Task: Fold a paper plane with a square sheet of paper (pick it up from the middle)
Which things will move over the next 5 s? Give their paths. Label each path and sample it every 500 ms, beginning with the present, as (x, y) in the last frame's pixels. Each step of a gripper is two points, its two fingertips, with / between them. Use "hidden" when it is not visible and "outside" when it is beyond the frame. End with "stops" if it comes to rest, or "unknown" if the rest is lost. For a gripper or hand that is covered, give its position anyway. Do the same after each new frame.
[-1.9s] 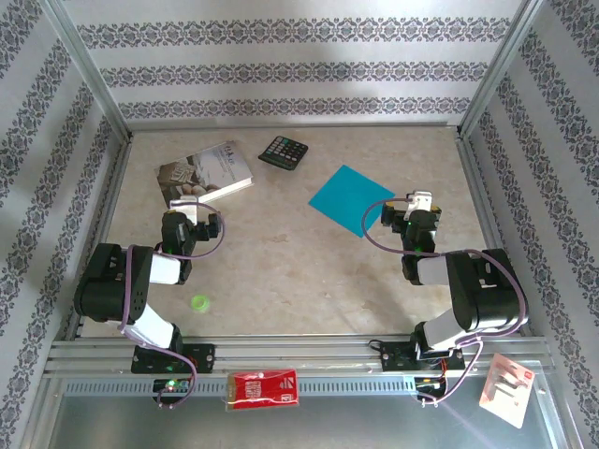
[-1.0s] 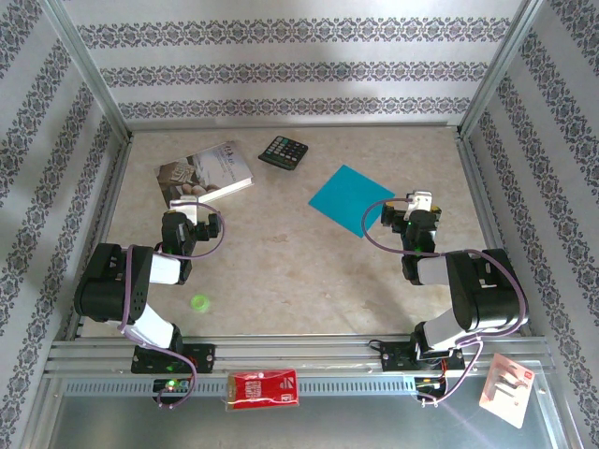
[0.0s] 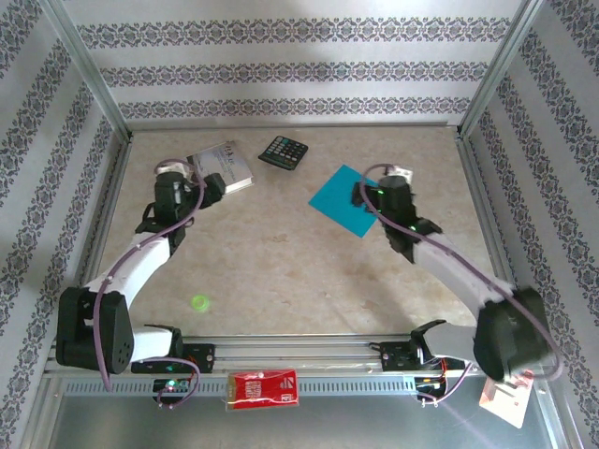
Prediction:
blue square sheet of paper: (352, 201) (349, 203) (326, 218) (280, 253) (279, 255) (279, 255) (279, 255) (292, 252) (314, 249) (314, 253) (309, 257)
robot's left gripper: (189, 190)/(217, 179) (229, 203)/(258, 196) (221, 215)/(251, 207) (233, 235)/(264, 228) (266, 239)/(295, 252) (266, 247)/(293, 262) (267, 248)/(293, 262) (277, 252)/(291, 259) (321, 243)/(326, 242) (309, 254)/(315, 252) (302, 259)/(307, 258)
robot's right gripper: (364, 186)/(396, 194) (340, 202)/(359, 206) (318, 227)/(335, 227) (294, 215)/(313, 220) (356, 206)/(384, 216) (356, 212)/(384, 223) (355, 213)/(381, 224) (354, 214)/(381, 225) (370, 204)/(397, 214) (332, 236)/(345, 240) (318, 242)/(324, 244)

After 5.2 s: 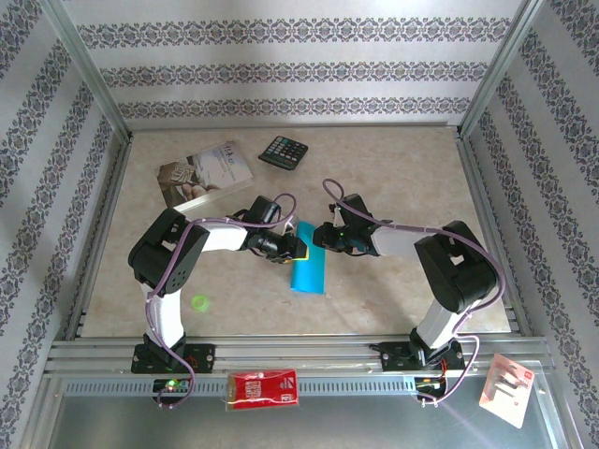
robot's left gripper: (302, 259)/(307, 258) (300, 259)/(310, 256) (296, 258)/(311, 253) (288, 257)/(307, 253) stops
robot's right gripper: (314, 240)/(319, 242) (314, 241)/(318, 242) (311, 240)/(314, 241) (312, 240)/(314, 241) (310, 240)/(314, 241) (323, 226)/(330, 228) (326, 232)/(333, 234) (325, 241)/(332, 243) stops

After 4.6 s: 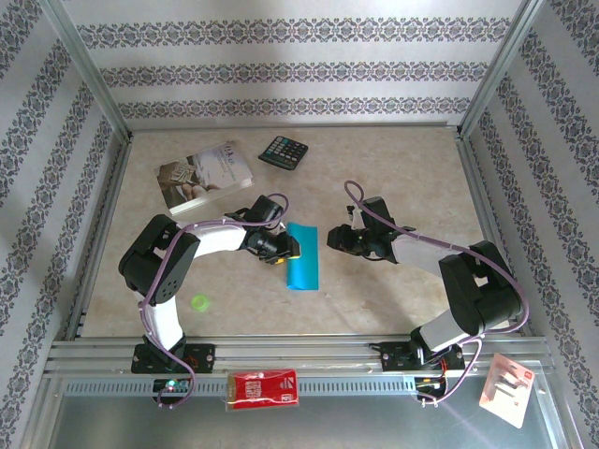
robot's right gripper: (328, 241)/(336, 243) (327, 243)/(332, 244) (314, 253)/(314, 253) (312, 251)/(312, 251) (318, 246)/(318, 246) (319, 244)/(319, 244) (314, 245)/(314, 245) (308, 254)/(308, 254) stops

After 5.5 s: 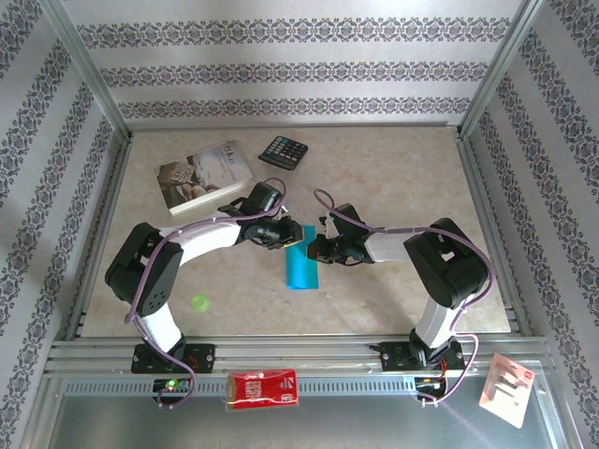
robot's left gripper: (297, 241)/(301, 239) (290, 253)/(294, 252) (291, 242)/(296, 240) (283, 235)/(288, 233) (292, 226)/(297, 224) (283, 227)/(288, 224) (293, 245)/(297, 243) (284, 244)/(289, 241) (292, 267)/(297, 265) (293, 273)/(299, 270) (287, 281)/(293, 278)

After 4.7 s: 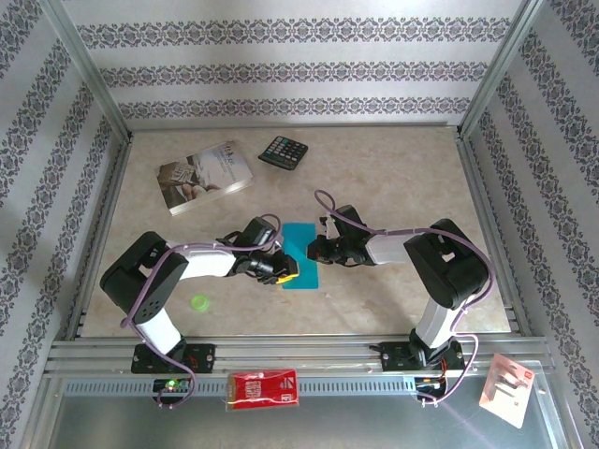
robot's left gripper: (292, 277)/(297, 274) (289, 282)/(295, 279) (282, 285)/(287, 283) (289, 260)/(292, 258) (290, 266)/(292, 264) (291, 263)/(294, 261) (294, 259)/(295, 259) (291, 268)/(291, 267) (292, 268)/(292, 268) (290, 270)/(290, 270) (286, 279)/(286, 279)

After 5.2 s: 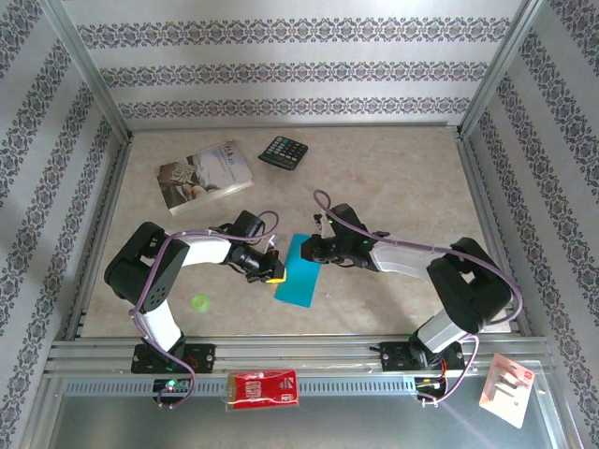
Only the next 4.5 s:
robot's right gripper: (301, 253)/(302, 254) (284, 260)/(284, 260) (284, 259)/(284, 259) (286, 253)/(286, 254) (286, 250)/(286, 250) (286, 244)/(286, 245) (293, 226)/(293, 226) (303, 228)/(304, 229) (285, 249)/(286, 249) (290, 236)/(291, 236)

